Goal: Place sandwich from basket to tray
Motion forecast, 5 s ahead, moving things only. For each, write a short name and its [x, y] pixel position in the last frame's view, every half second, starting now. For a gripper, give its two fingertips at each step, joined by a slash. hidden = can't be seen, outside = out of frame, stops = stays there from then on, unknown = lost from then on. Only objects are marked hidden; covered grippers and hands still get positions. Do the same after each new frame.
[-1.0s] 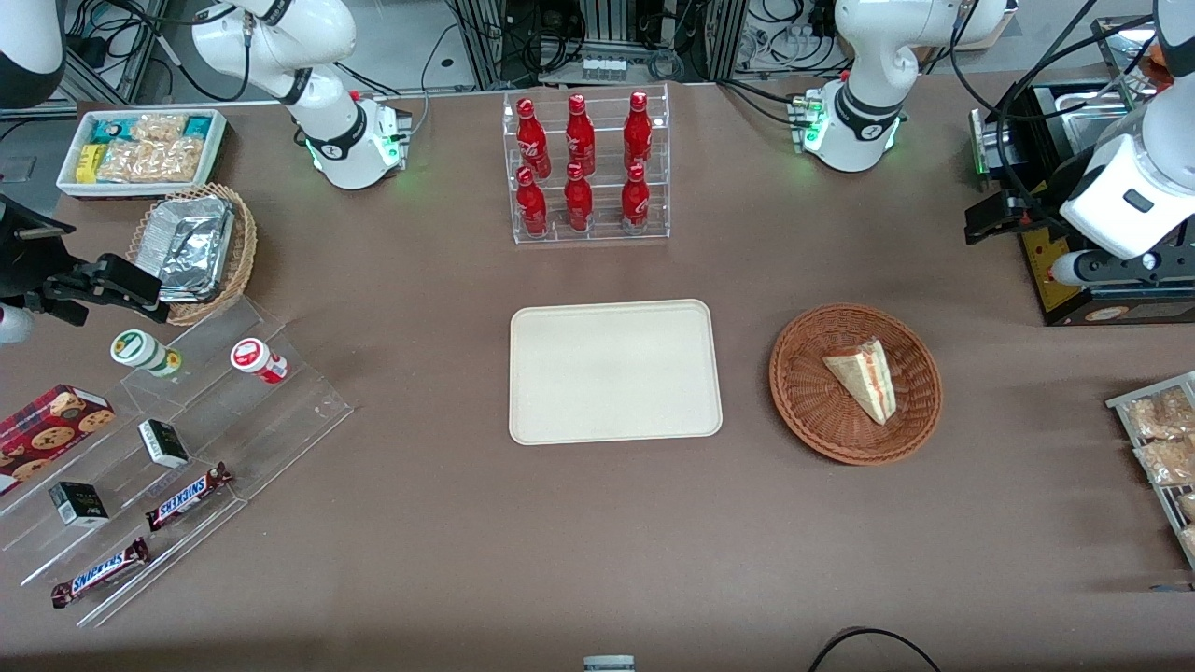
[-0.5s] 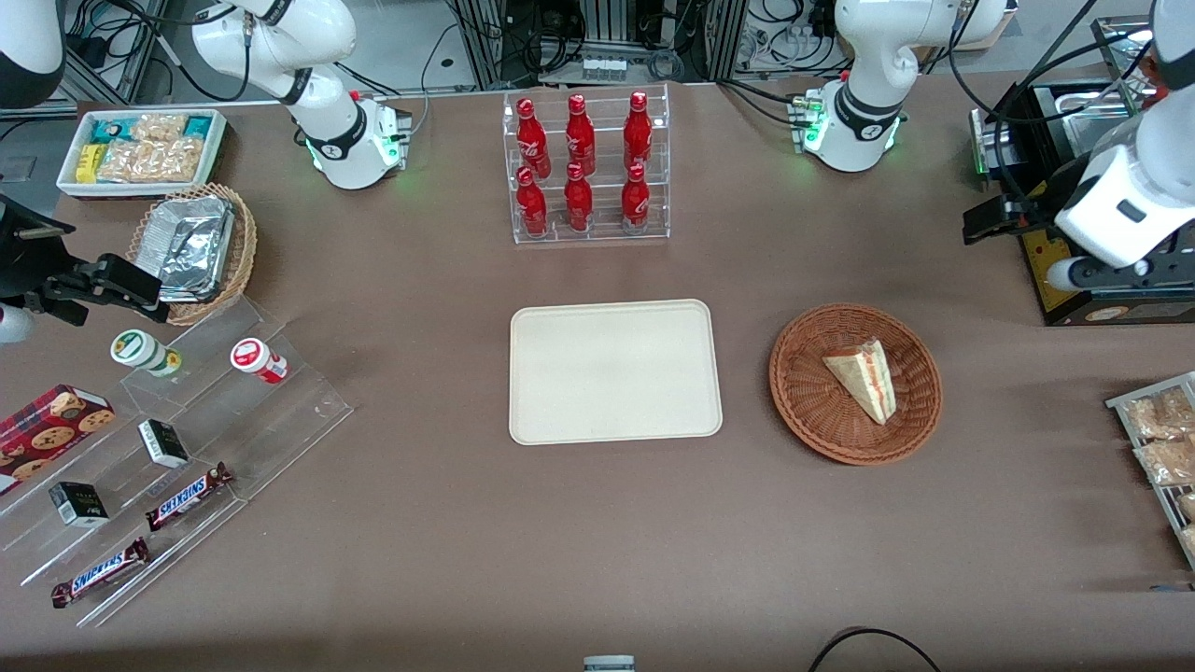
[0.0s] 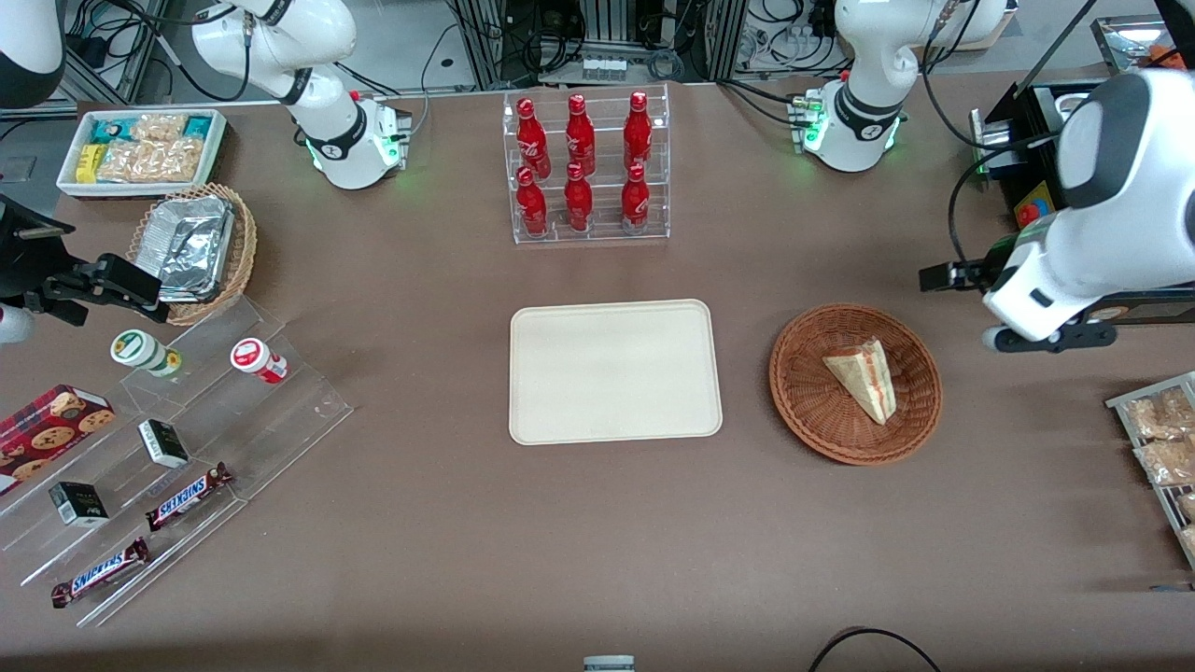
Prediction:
triangular sandwich: [864, 377] [864, 377] [864, 377] [864, 377] [864, 377] [866, 379] [858, 375] [838, 362] hidden [665, 362] [637, 357]
gripper: [926, 285]/[992, 280] [893, 330]/[950, 323] [879, 364]/[922, 336] [866, 369]/[899, 333] [848, 375]/[879, 340] [855, 368]/[867, 354] [861, 357]/[869, 350] [802, 335]/[810, 332] [720, 334]/[728, 331] [659, 339]/[666, 335] [627, 335]/[634, 332]

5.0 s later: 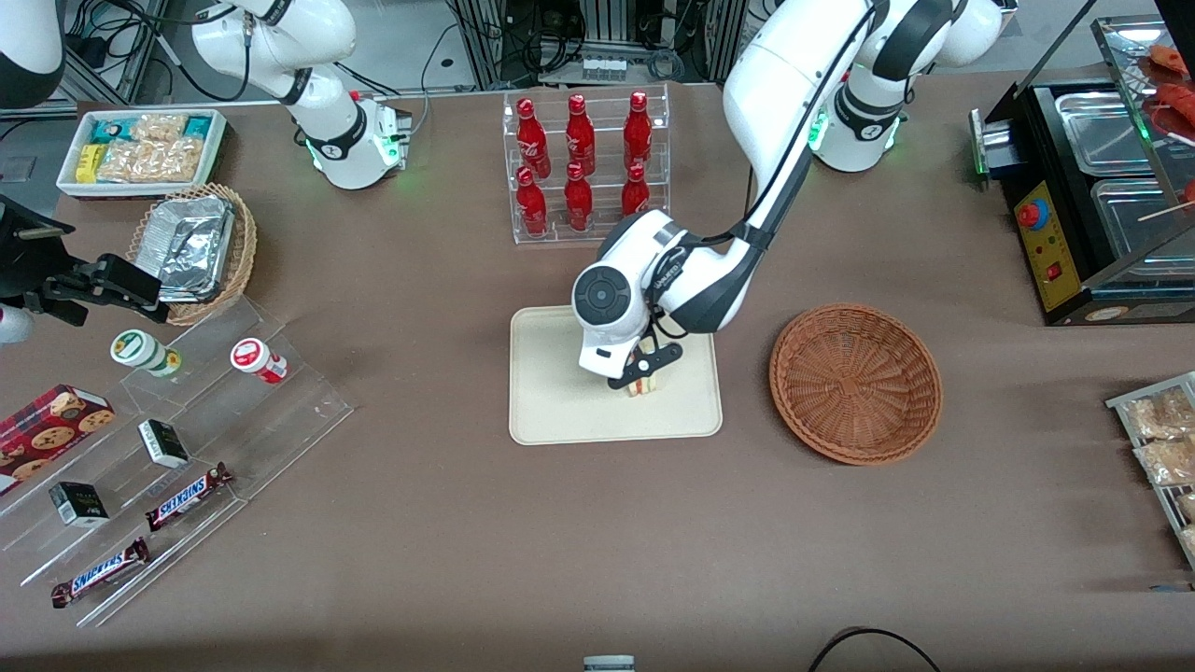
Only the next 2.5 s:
gripper: [628, 335]/[635, 332] [620, 336]/[634, 329] [599, 344]/[643, 321] [685, 341]/[741, 321] [824, 345]/[886, 334] [913, 297]/[981, 291]

